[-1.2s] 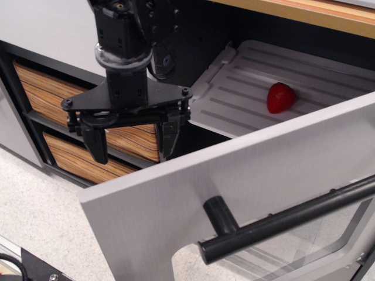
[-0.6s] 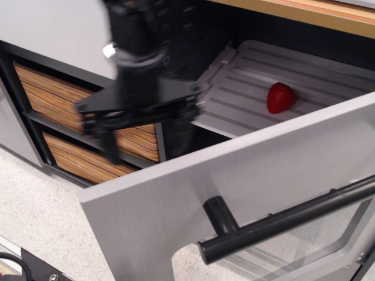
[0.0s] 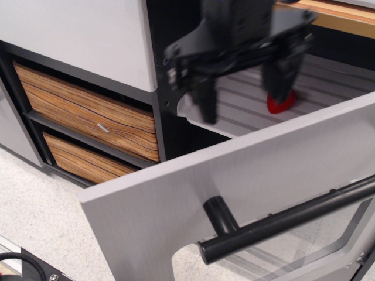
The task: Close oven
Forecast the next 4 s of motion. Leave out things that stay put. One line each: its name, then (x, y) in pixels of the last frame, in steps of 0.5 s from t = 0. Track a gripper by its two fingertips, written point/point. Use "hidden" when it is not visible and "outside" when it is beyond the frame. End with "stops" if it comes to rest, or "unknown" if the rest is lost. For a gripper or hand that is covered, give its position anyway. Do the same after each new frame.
grey oven door with black handle: (252, 225) (252, 225) (252, 225) (250, 222) (240, 205) (248, 149) (261, 129) (266, 123) (270, 120)
black robot gripper: (210, 123)/(281, 102) (281, 114)/(347, 87) (348, 165)/(374, 140) (348, 217)/(374, 193) (311, 167)/(374, 146) (291, 176)/(364, 158) (278, 207)/(343, 198) (273, 194)/(333, 185) (270, 186)/(326, 178)

